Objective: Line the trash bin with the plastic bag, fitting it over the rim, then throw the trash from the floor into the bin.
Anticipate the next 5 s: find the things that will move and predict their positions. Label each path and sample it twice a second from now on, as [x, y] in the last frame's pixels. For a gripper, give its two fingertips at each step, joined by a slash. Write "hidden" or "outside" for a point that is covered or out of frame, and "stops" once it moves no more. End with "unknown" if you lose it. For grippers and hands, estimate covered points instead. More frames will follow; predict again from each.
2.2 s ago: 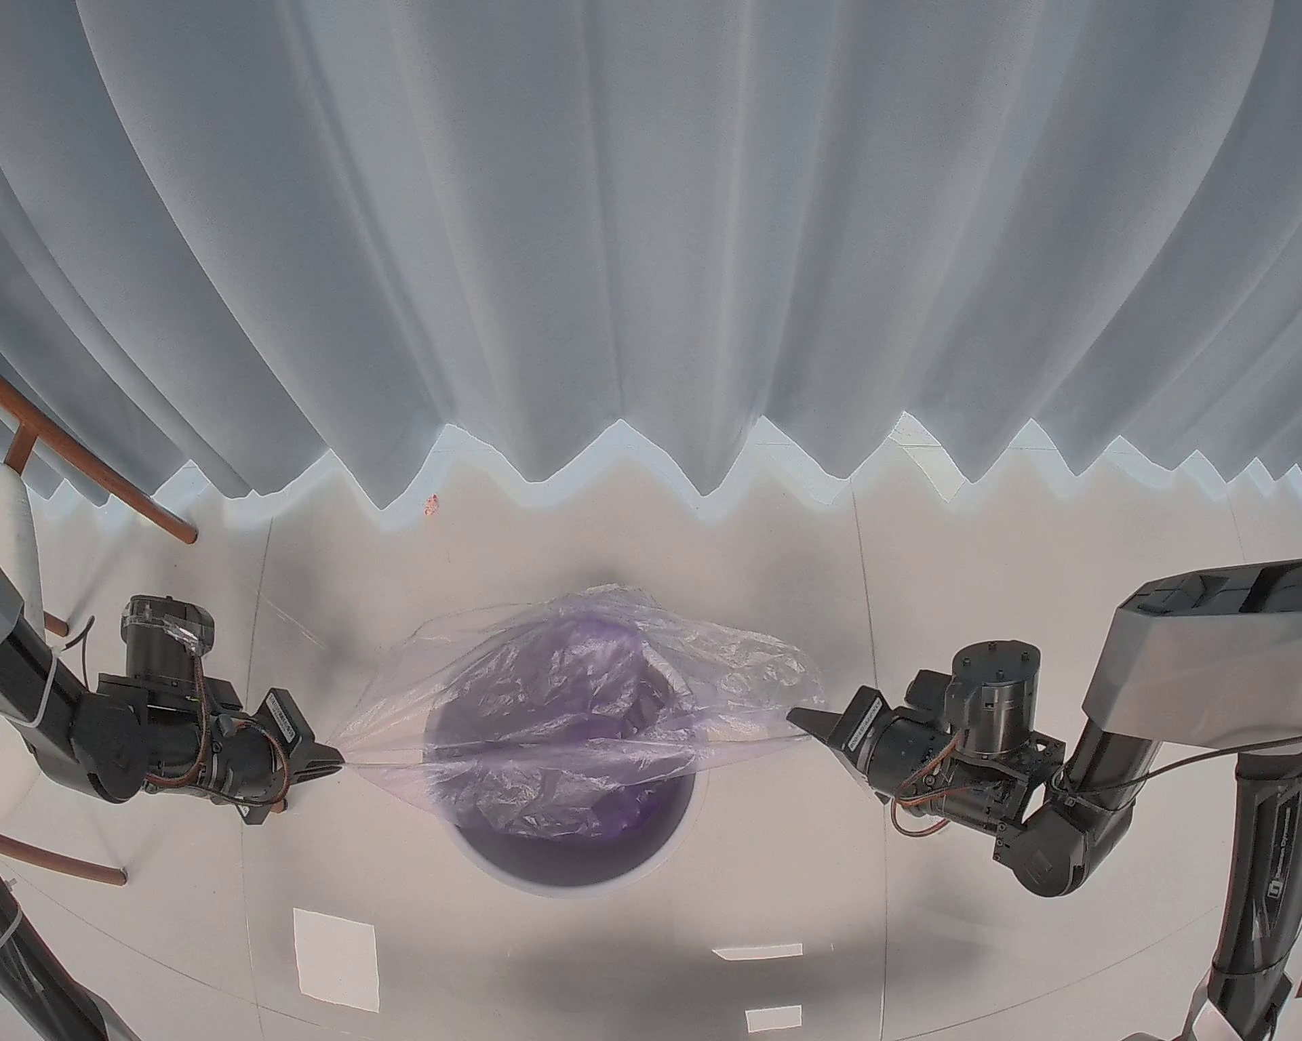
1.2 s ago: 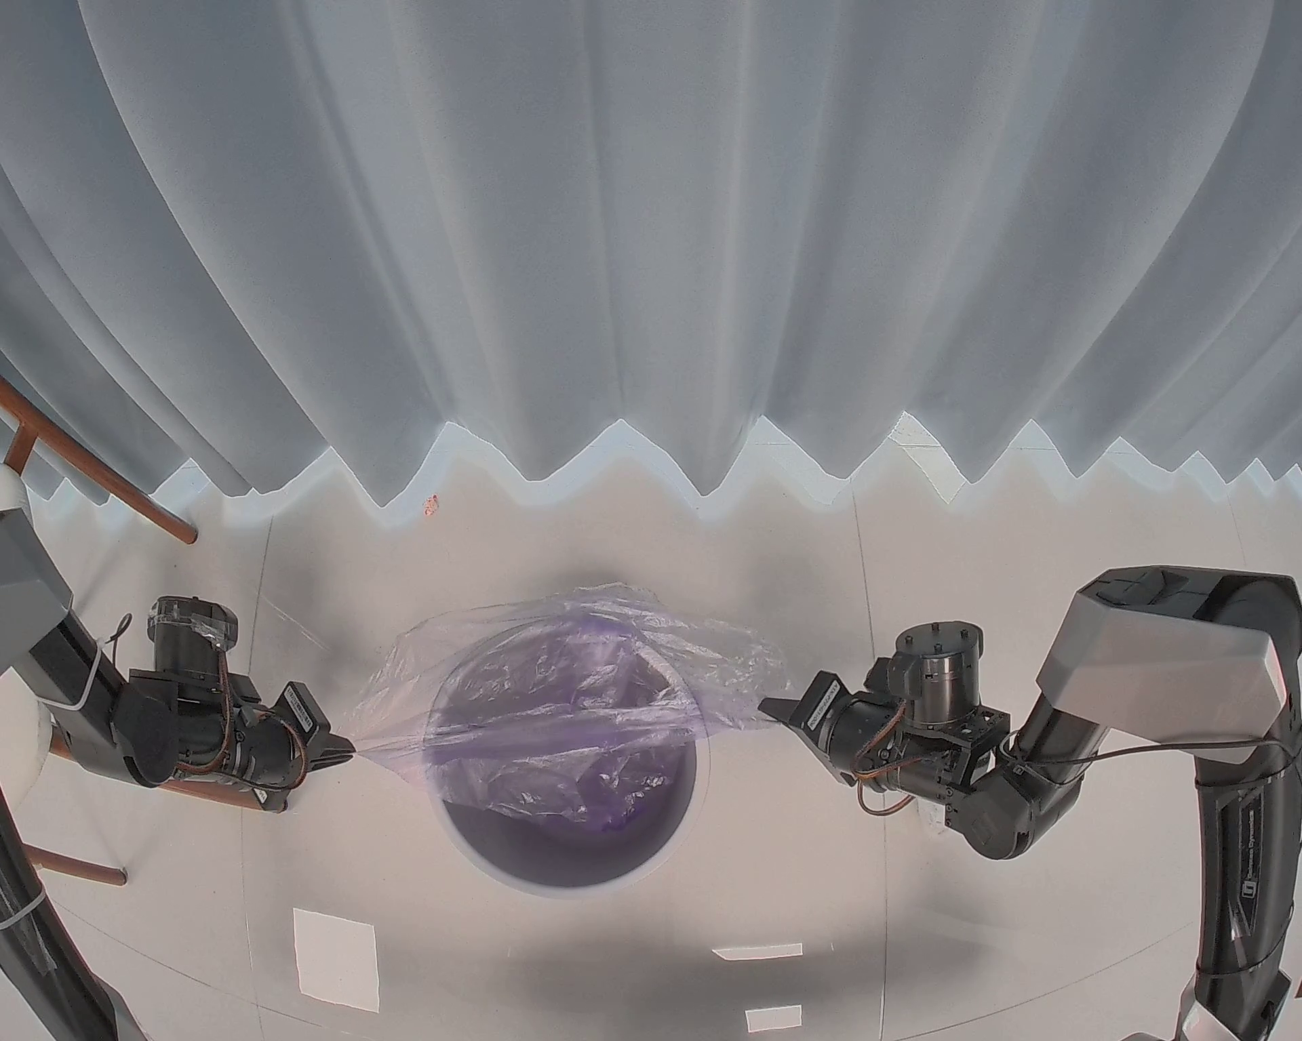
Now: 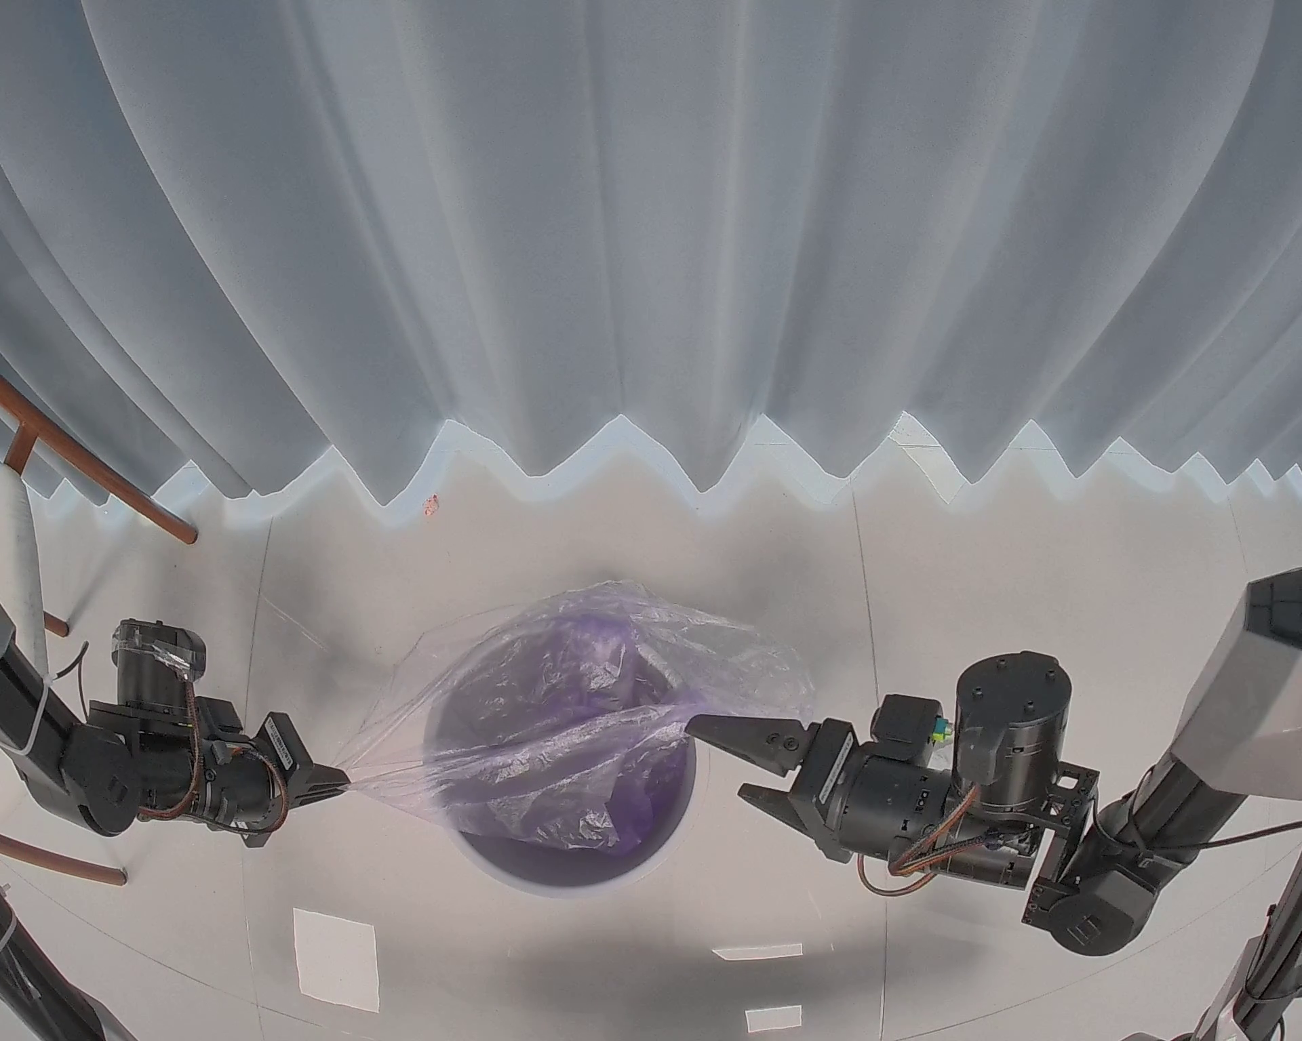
robot's left gripper: [343, 782]/[346, 778] [337, 793]/[339, 790] [338, 789]/[340, 786] [336, 782]/[338, 779] [322, 810]/[354, 768] [252, 714]/[283, 640] [362, 687]/[420, 669] [399, 674]/[465, 689] [450, 610]/[520, 625] [504, 609]/[577, 625] [539, 614]/[542, 615]
robot's right gripper: [695, 731]/[747, 795] [574, 740]/[643, 809] [536, 745]/[610, 812] [574, 793]/[579, 797] [576, 795]/[580, 799] [600, 856]/[605, 858] [605, 860]/[610, 861] [587, 884]/[592, 886] [585, 894]/[591, 896] stops

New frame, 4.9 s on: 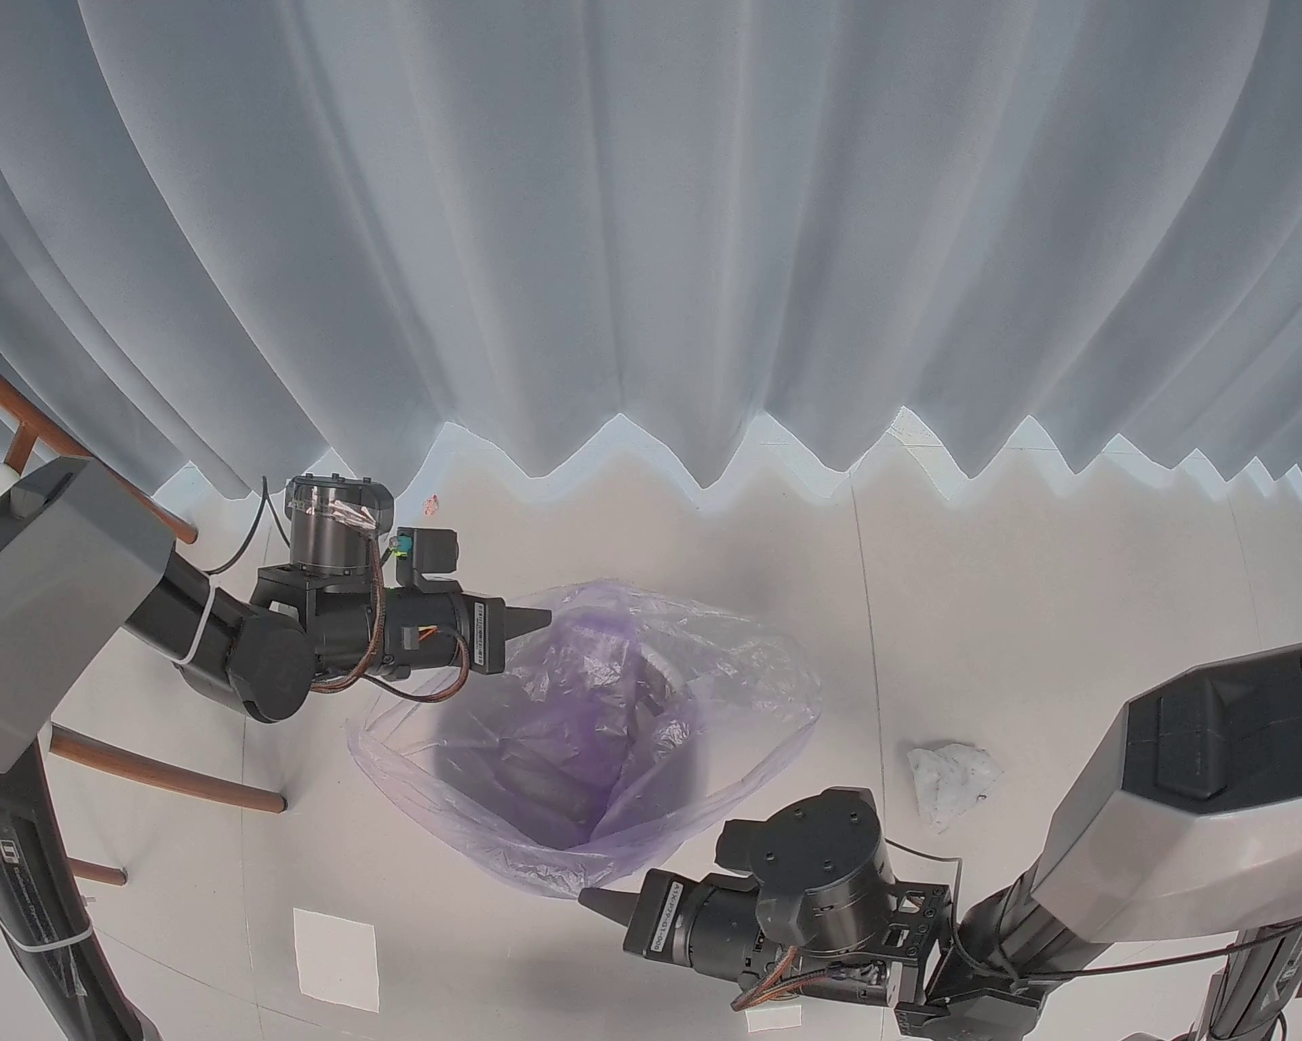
purple plastic bag: [582, 730] [588, 728] [593, 726] [591, 726] [590, 726] [590, 726] [575, 731] [559, 736] [552, 689] [560, 673] [566, 701]
robot's left gripper: [544, 615]/[548, 616] [456, 606]/[459, 606] [479, 563]/[486, 564] [513, 548]/[588, 573] [557, 562]/[626, 602] [574, 586]/[578, 588] [473, 623]/[477, 625] [362, 761]/[365, 762] [349, 675]/[353, 675] [363, 725]/[366, 725] [362, 783]/[365, 783]
robot's right gripper: [589, 898]/[594, 900] [608, 892]/[613, 894] [628, 902]/[632, 903] [620, 898]/[625, 899] [621, 897]/[626, 899] [622, 900]/[627, 901] [655, 894]/[659, 896] [766, 752]/[769, 755] [769, 647]/[771, 650] [784, 682]/[786, 685] [794, 728]/[796, 731]

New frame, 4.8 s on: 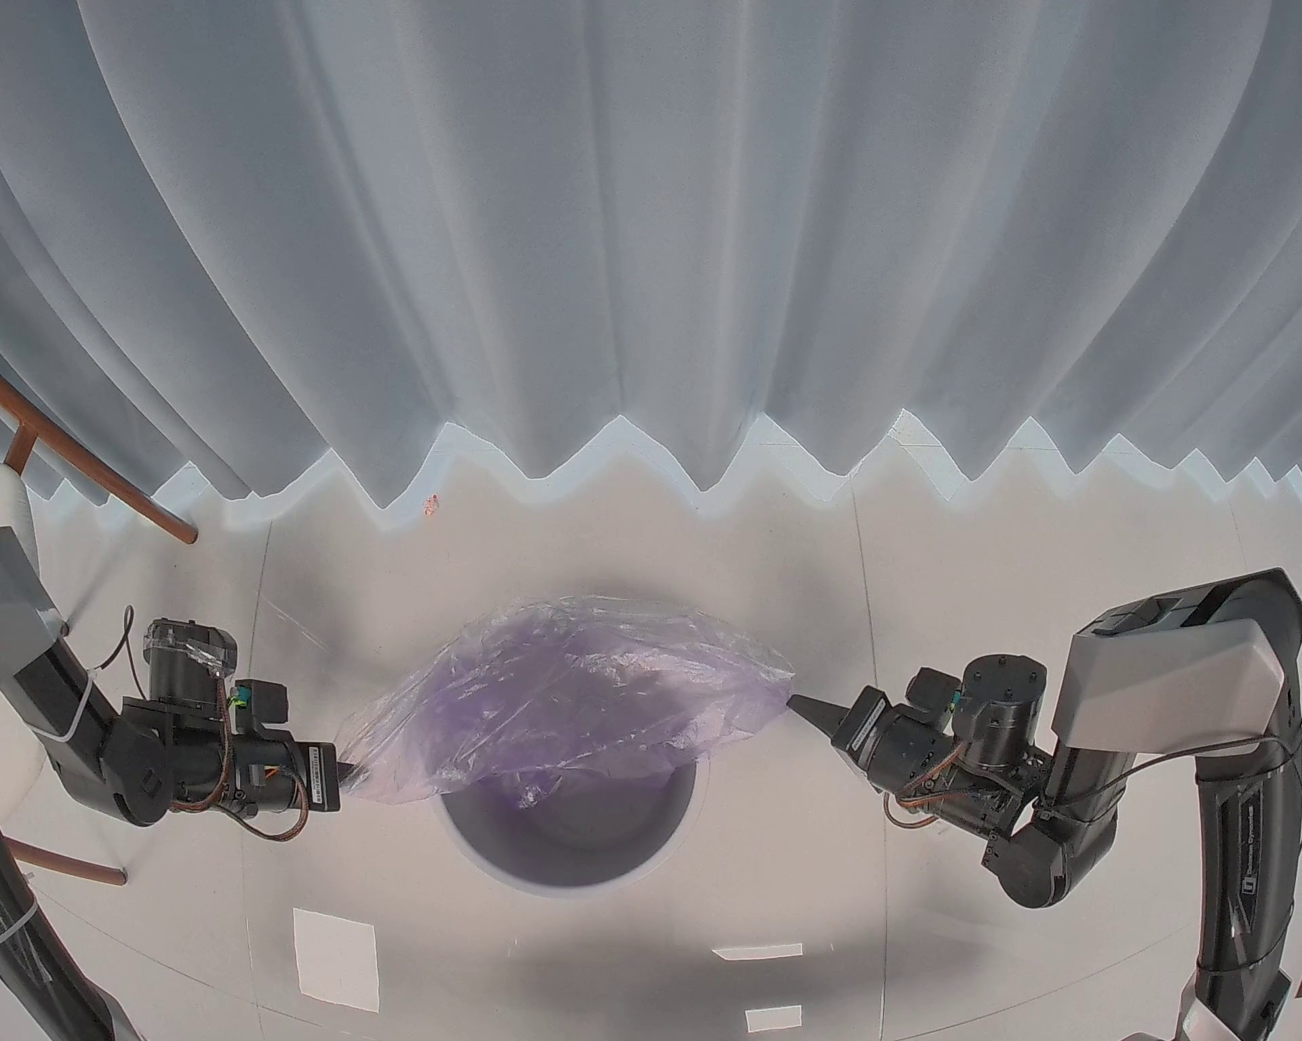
purple plastic bag: [568, 699] [564, 704] [559, 699] [562, 705] [555, 716] [548, 717] [549, 734] [551, 764] [551, 775] [549, 779] [544, 786]
robot's left gripper: [362, 771]/[365, 772] [359, 778]/[362, 778] [357, 770]/[360, 770] [364, 787]/[368, 788] [371, 803]/[374, 804] [361, 794]/[364, 795] [355, 797]/[359, 798] [363, 846]/[366, 846] [370, 875]/[374, 876] [382, 862]/[386, 862] [386, 886]/[390, 886]
robot's right gripper: [795, 706]/[797, 709] [790, 735]/[793, 737] [770, 689]/[806, 745] [598, 728]/[659, 807] [499, 682]/[567, 780] [502, 712]/[561, 794] [562, 809]/[566, 814] [564, 929]/[569, 931] [592, 963]/[598, 962] [640, 969]/[646, 968] [626, 949]/[705, 945]

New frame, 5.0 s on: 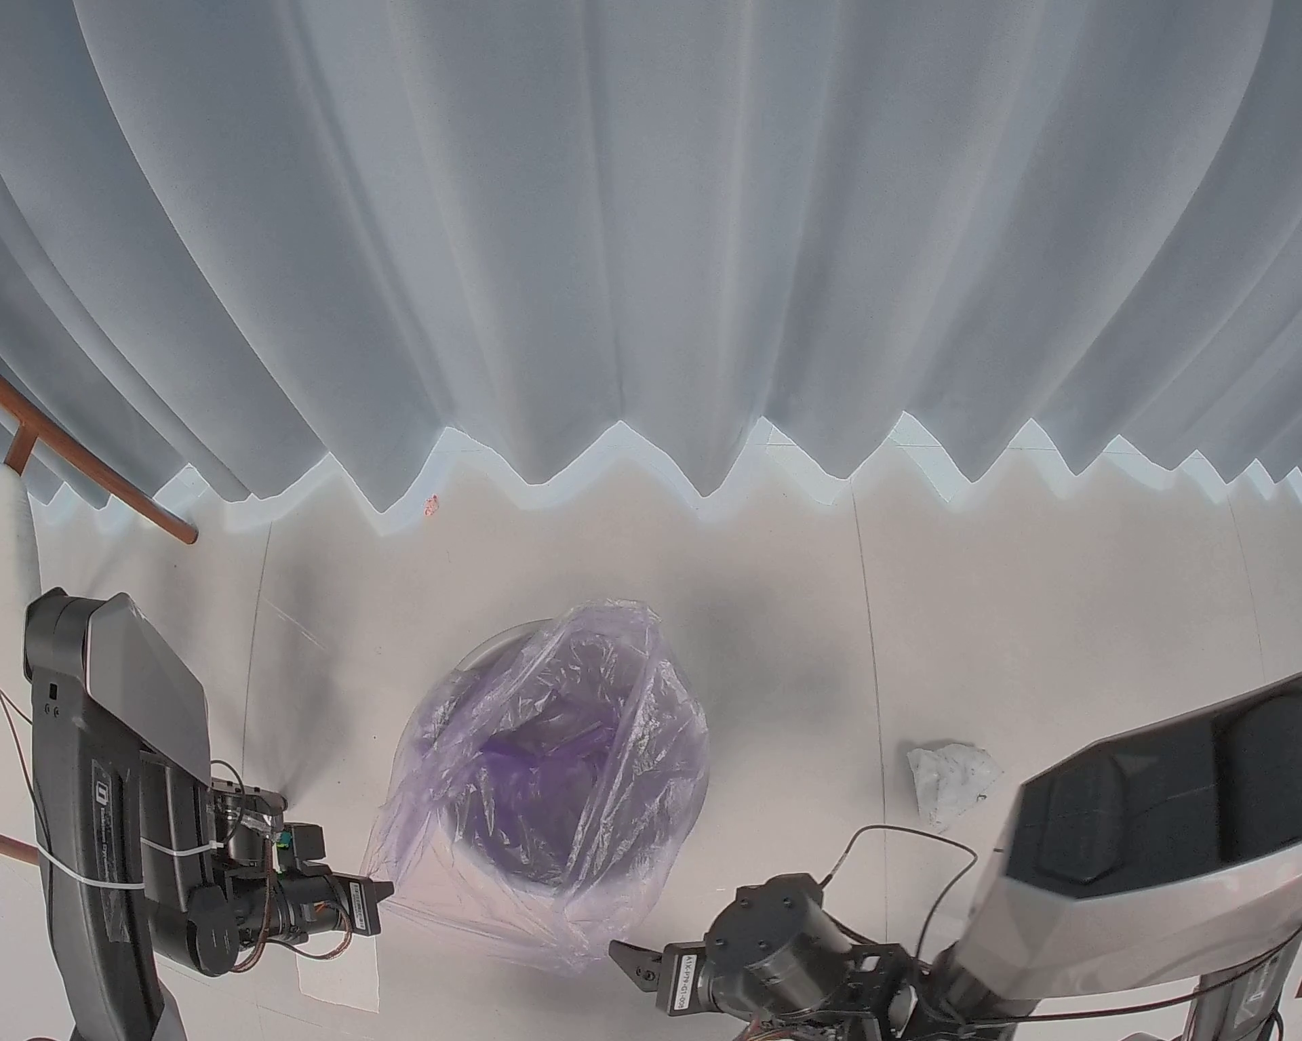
purple plastic bag: [543, 787] [548, 787] [549, 787] [547, 787] [547, 783] [549, 772] [551, 760] [553, 750] [553, 781] [553, 820] [550, 798]
robot's left gripper: [387, 887]/[390, 887] [391, 892]/[395, 893] [390, 893]/[394, 894] [391, 895]/[395, 896] [390, 892]/[394, 893] [381, 874]/[384, 875] [377, 872]/[381, 873] [365, 867]/[368, 867] [377, 884]/[380, 884] [370, 901]/[373, 902] [366, 886]/[370, 887]
robot's right gripper: [621, 947]/[710, 942] [598, 856]/[708, 865] [589, 804]/[699, 813] [602, 808]/[699, 814] [649, 808]/[655, 809] [661, 778]/[666, 779] [672, 780]/[677, 782] [727, 766]/[731, 768] [736, 809]/[741, 810] [724, 880]/[729, 880] [721, 847]/[726, 847]

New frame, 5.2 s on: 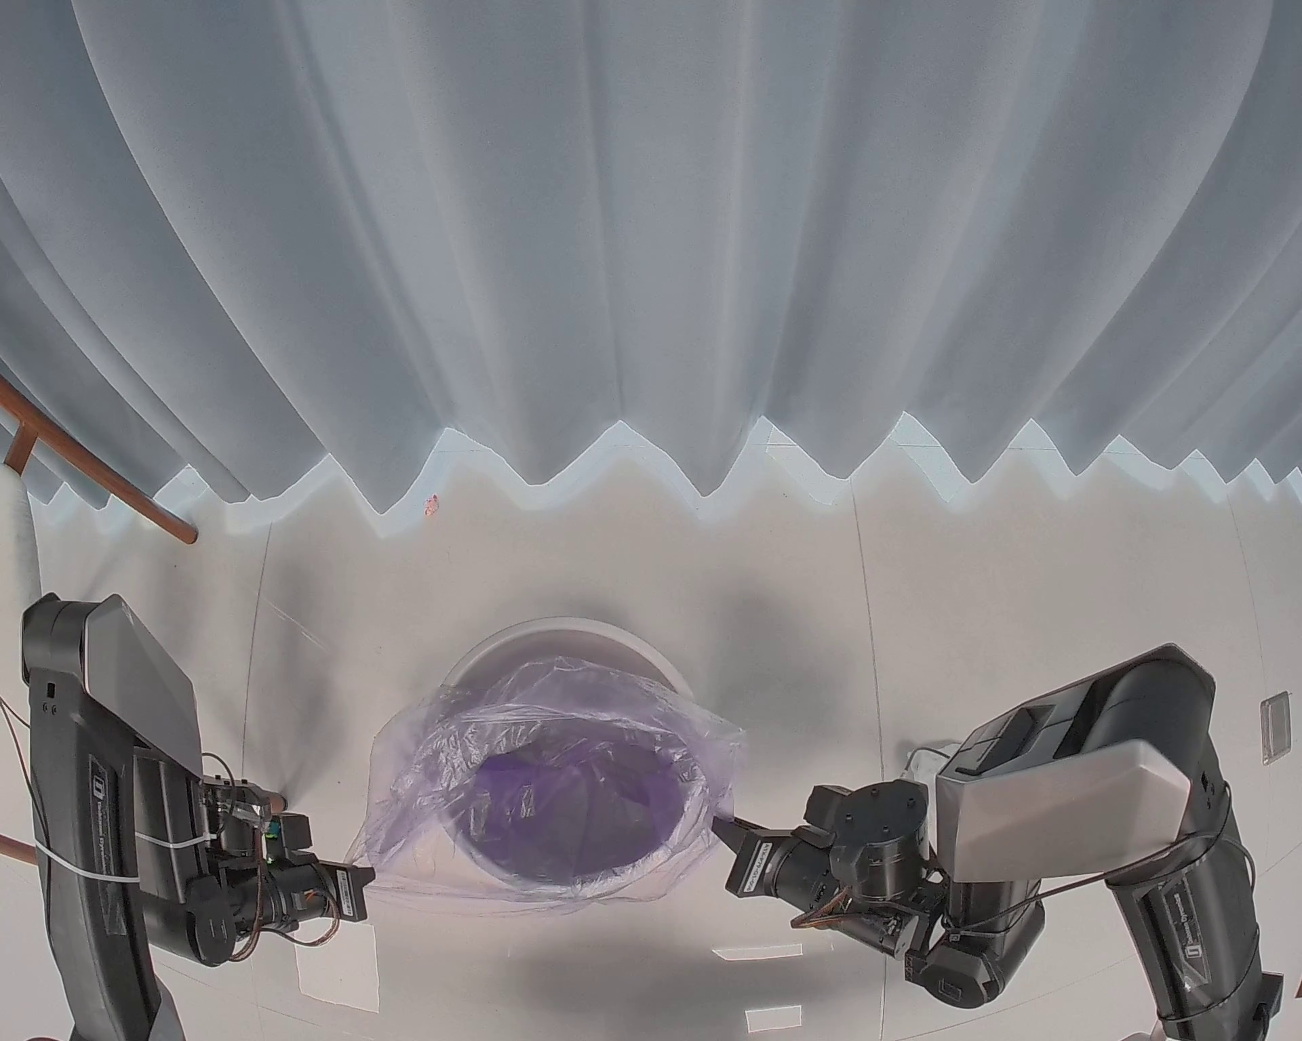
robot's left gripper: [367, 872]/[371, 873] [371, 853]/[383, 854] [313, 835]/[386, 845] [249, 691]/[317, 697] [246, 763]/[258, 736] [266, 814]/[332, 885] [336, 650]/[413, 738] [398, 653]/[468, 739] [449, 675]/[475, 706] [462, 664]/[466, 667] [455, 651]/[459, 655]
robot's right gripper: [721, 825]/[725, 825] [698, 829]/[778, 833] [711, 860]/[798, 854] [726, 826]/[810, 818] [718, 779]/[797, 769] [703, 783]/[786, 728] [728, 809]/[809, 747] [722, 839]/[802, 774] [720, 839]/[800, 775] [664, 757]/[759, 696] [672, 718]/[693, 704]

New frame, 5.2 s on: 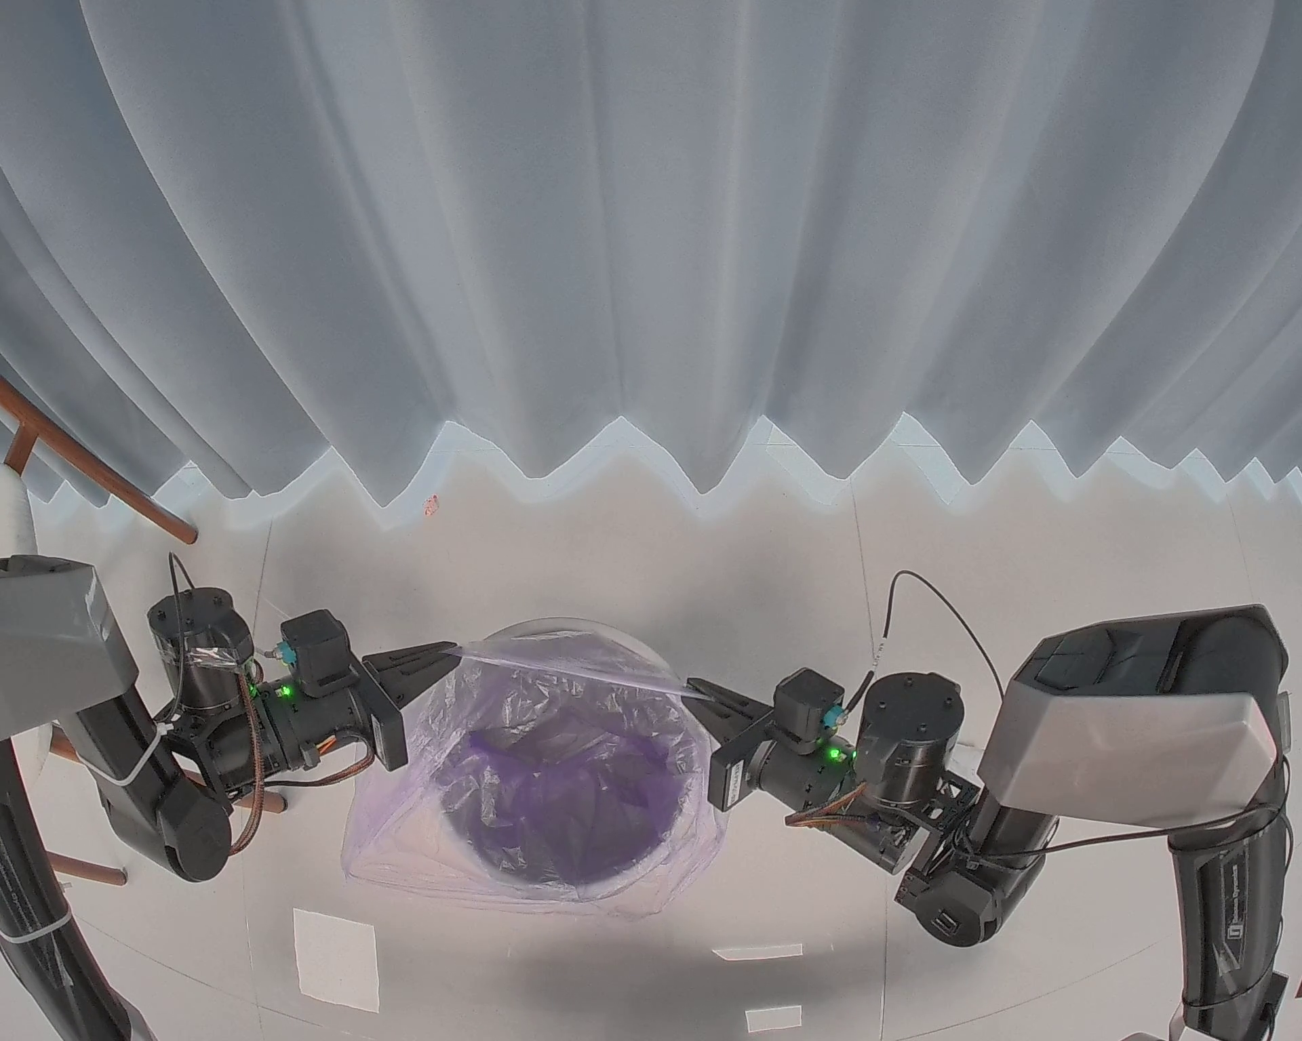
robot's left gripper: [451, 647]/[454, 651] [455, 603]/[458, 605] [463, 608]/[464, 607] [466, 602]/[467, 600] [466, 620]/[467, 618] [455, 647]/[461, 632] [409, 666]/[422, 619] [344, 704]/[374, 674] [337, 733]/[373, 713] [339, 739]/[375, 720] [339, 751]/[378, 736]
robot's right gripper: [692, 691]/[697, 688] [693, 640]/[697, 640] [704, 620]/[707, 622] [693, 634]/[696, 636] [689, 671]/[691, 673] [697, 688]/[703, 691] [715, 652]/[749, 701] [750, 754]/[816, 758] [713, 784]/[780, 779] [743, 822]/[747, 821] [741, 812]/[750, 812]

